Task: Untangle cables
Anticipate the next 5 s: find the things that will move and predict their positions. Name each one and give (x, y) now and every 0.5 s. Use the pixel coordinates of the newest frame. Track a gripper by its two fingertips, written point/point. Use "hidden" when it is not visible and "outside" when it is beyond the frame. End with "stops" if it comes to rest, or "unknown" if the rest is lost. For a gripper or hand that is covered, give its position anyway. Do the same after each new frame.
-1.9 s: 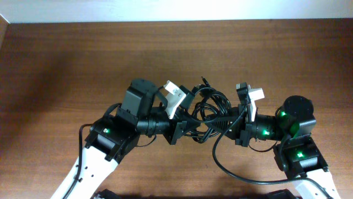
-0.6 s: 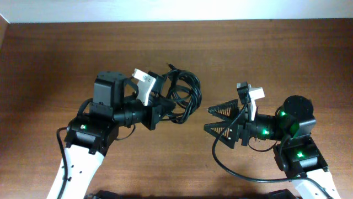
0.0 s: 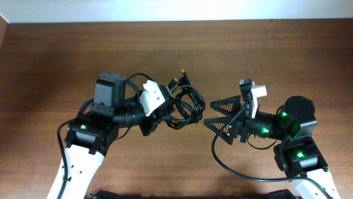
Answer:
black cable bundle: (184, 105) (191, 110) (196, 114) (197, 111) (198, 107) (204, 98) (207, 93) (207, 93) (208, 94) (209, 95) (210, 97)
robot's left gripper: (173, 109)/(173, 109) (184, 114)/(184, 114) (188, 116)/(188, 116) (188, 112)/(190, 121) (180, 102)/(190, 134) (160, 108)/(178, 138) (166, 107)/(176, 139) (192, 107)/(195, 140) (197, 106)/(198, 122) (199, 113)/(199, 118) (201, 114)/(202, 124)
robot's right gripper: (205, 121)/(211, 105) (205, 123)/(210, 105) (205, 120)/(208, 107) (206, 114)/(206, 114) (211, 107)/(211, 107) (223, 94)/(223, 94) (223, 92)/(223, 92) (222, 92)/(222, 92) stops

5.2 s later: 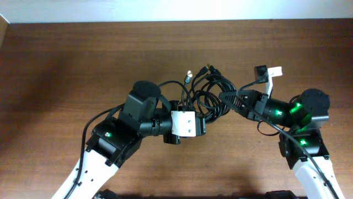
black cable bundle: (210, 97) (210, 98) (210, 98) (210, 99) (210, 99) (210, 99) (210, 99) (209, 99) (202, 87) (197, 67) (216, 74)
robot's left gripper: (203, 116)/(203, 125) (201, 117)/(202, 129) (201, 117)/(202, 133) (201, 119)/(202, 132) (201, 118)/(202, 135) (202, 119)/(202, 132) (201, 123)/(202, 126) (202, 122)/(202, 124) (192, 100)/(193, 102) (198, 85)/(199, 86) (213, 94)/(214, 96)

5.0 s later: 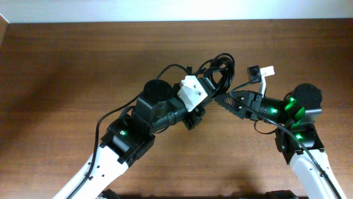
black cable bundle: (216, 74) (217, 75) (205, 69) (198, 65) (190, 64) (186, 66) (188, 65) (200, 70) (215, 80) (202, 71) (210, 72)
robot's left gripper: (213, 94)/(214, 96) (216, 98)/(217, 100) (205, 89)/(206, 91) (199, 84)/(200, 85) (192, 82)/(194, 84) (192, 82)/(194, 83) (191, 85)/(193, 86) (201, 81)/(202, 82) (214, 94)/(215, 95) (204, 85)/(206, 85) (212, 88)/(214, 89)

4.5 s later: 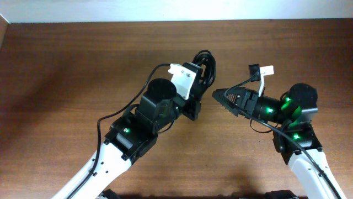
black cable bundle: (202, 71) (210, 72) (214, 73) (209, 72) (204, 71) (214, 77) (210, 74) (213, 75) (217, 76) stops
robot's left gripper: (204, 85)/(206, 85) (212, 88)/(214, 89) (217, 86)/(219, 87) (214, 92)/(215, 93) (206, 85)/(207, 86) (216, 91)/(217, 92) (213, 88)/(214, 88) (216, 92)/(218, 93) (222, 97)/(223, 98) (213, 88)/(214, 88) (217, 90)/(218, 91)
robot's right gripper: (214, 94)/(216, 92) (214, 95)/(216, 93) (214, 95)/(216, 93) (214, 94)/(216, 92) (214, 94)/(216, 92) (214, 94)/(216, 92) (214, 95)/(215, 93) (214, 95)/(216, 93) (220, 90)/(222, 89) stops

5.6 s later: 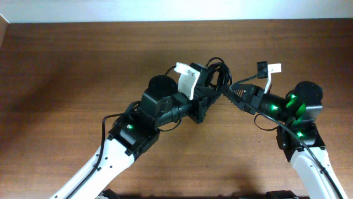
black cable bundle: (217, 76) (218, 74) (223, 69) (225, 70) (222, 74) (221, 81) (219, 86) (217, 87) (216, 89) (219, 90) (221, 91)
robot's left gripper: (218, 92)/(219, 93) (219, 89)/(221, 90) (225, 85)/(226, 86) (230, 90)/(232, 91) (239, 101)/(240, 102) (224, 92)/(226, 93) (197, 74)/(198, 74) (190, 72)/(191, 72) (183, 71)/(203, 78) (187, 80)/(206, 99) (191, 87)/(206, 109)
robot's right gripper: (221, 88)/(222, 88) (220, 88)/(222, 88) (222, 86)/(224, 86) (221, 88)/(222, 88) (219, 91)/(219, 91) (218, 91)/(218, 91) (217, 92)/(217, 92) (216, 94)/(216, 94) (216, 98)/(216, 98) (219, 98)/(219, 98) (220, 98)/(220, 98)

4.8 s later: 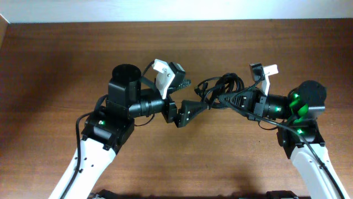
robot's left gripper: (190, 83)/(206, 105) (202, 93)/(219, 116) (194, 87)/(215, 107) (178, 81)/(204, 92) (179, 83)/(204, 92) (178, 84)/(203, 92) (173, 74)/(199, 81) (176, 64)/(198, 70) (178, 56)/(198, 64) (185, 60)/(197, 66) (194, 65)/(195, 65)
robot's right gripper: (220, 98)/(220, 98) (220, 98)/(220, 98) (220, 97)/(220, 97) (220, 98)/(220, 98) (220, 101)/(220, 101) (220, 102)/(220, 102) (220, 102)/(220, 102) (220, 103)/(220, 103) (220, 105)/(220, 105) stops

